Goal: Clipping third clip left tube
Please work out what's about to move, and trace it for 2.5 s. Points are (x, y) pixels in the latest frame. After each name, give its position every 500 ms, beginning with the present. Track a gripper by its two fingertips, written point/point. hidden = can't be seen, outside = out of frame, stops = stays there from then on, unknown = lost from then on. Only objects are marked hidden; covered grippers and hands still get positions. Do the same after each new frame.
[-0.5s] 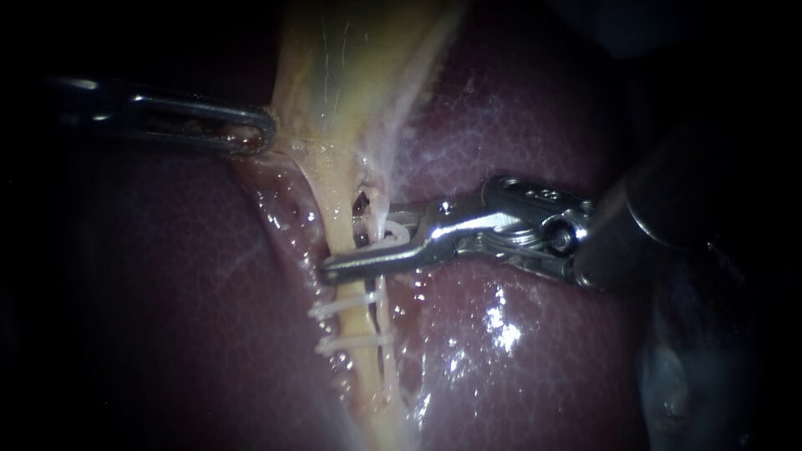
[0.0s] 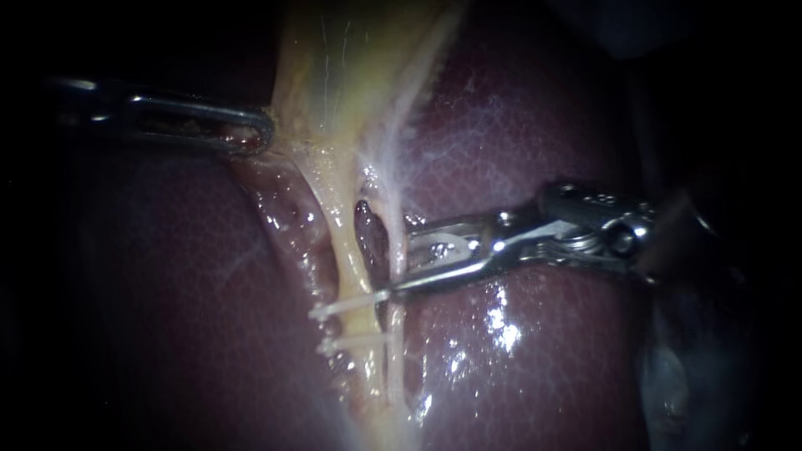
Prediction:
white surgical clip: (431, 252) (469, 248) (409, 247) (378, 243) (347, 239) (322, 236)
right gripper: (378, 294)/(386, 234) (419, 293)/(422, 225) (366, 289)/(370, 222) (333, 282)/(339, 220) (300, 275)/(309, 219) (273, 269)/(284, 218)

